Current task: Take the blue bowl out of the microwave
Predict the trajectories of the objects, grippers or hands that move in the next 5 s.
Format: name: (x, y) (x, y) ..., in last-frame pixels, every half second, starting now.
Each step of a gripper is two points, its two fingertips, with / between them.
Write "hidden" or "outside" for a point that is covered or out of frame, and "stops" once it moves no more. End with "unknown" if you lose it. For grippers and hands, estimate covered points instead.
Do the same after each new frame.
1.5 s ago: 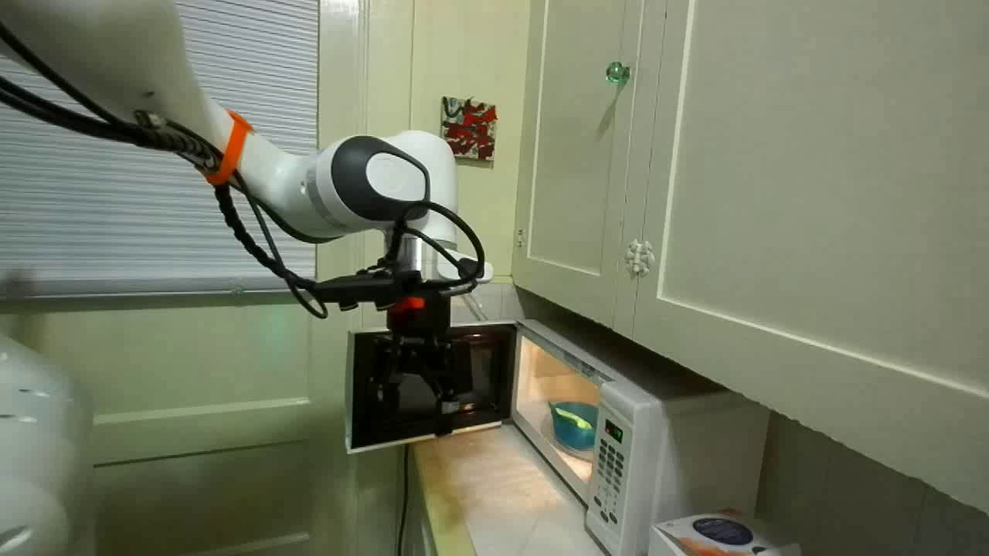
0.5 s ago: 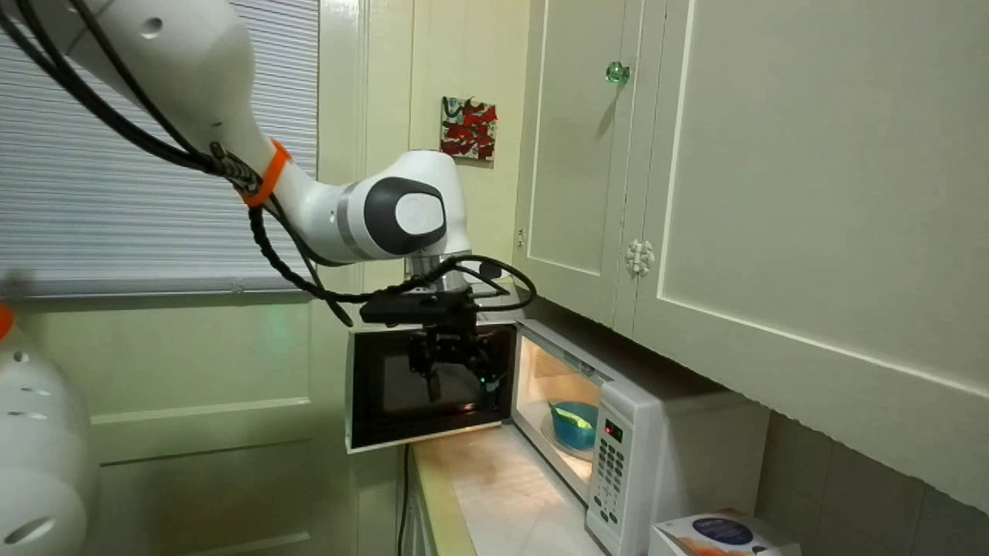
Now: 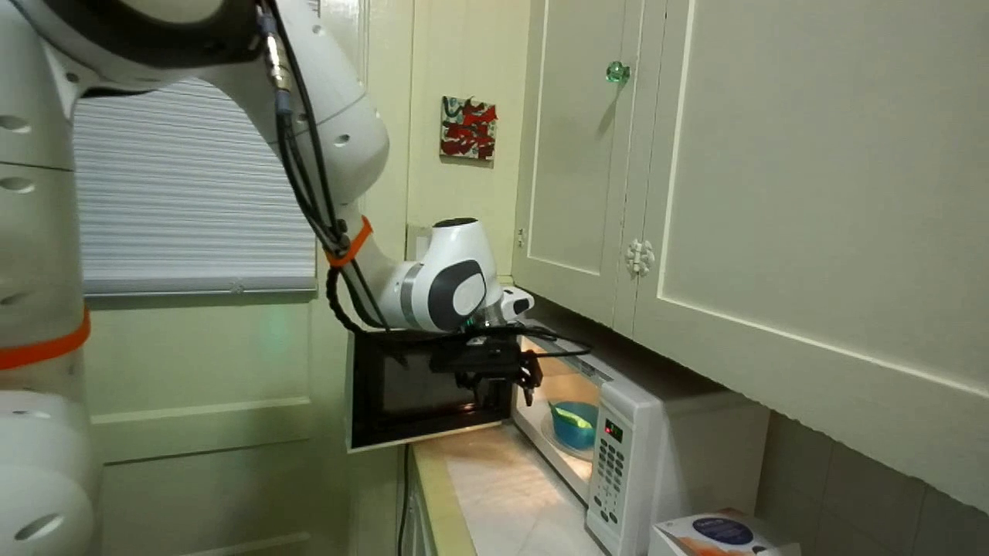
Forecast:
gripper: (529, 403)/(484, 404) (532, 401)/(488, 402) (533, 392)/(491, 396) (546, 390)/(507, 397) (547, 399)/(510, 407) (562, 401)/(527, 409) (566, 398)/(536, 407) (559, 400)/(548, 404) (562, 402)/(549, 407) (555, 404)/(553, 405) (552, 399)/(551, 399)

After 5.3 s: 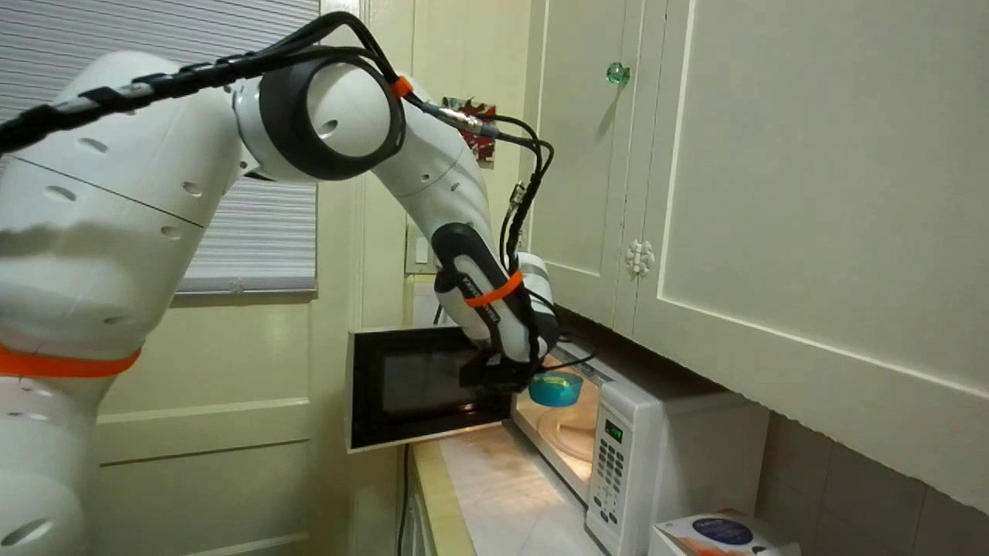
blue bowl: (555, 389) (520, 391) (513, 458) (507, 531) (544, 547) (575, 553) hidden hidden hidden hidden hidden
light green utensil: (552, 380) (516, 383) (502, 455) (489, 532) hidden hidden hidden hidden hidden hidden hidden
gripper: (532, 378)/(531, 378) (498, 371)/(496, 371) (476, 418)/(475, 417) (484, 501)/(482, 501) (507, 512)/(505, 511) outside outside outside outside outside outside

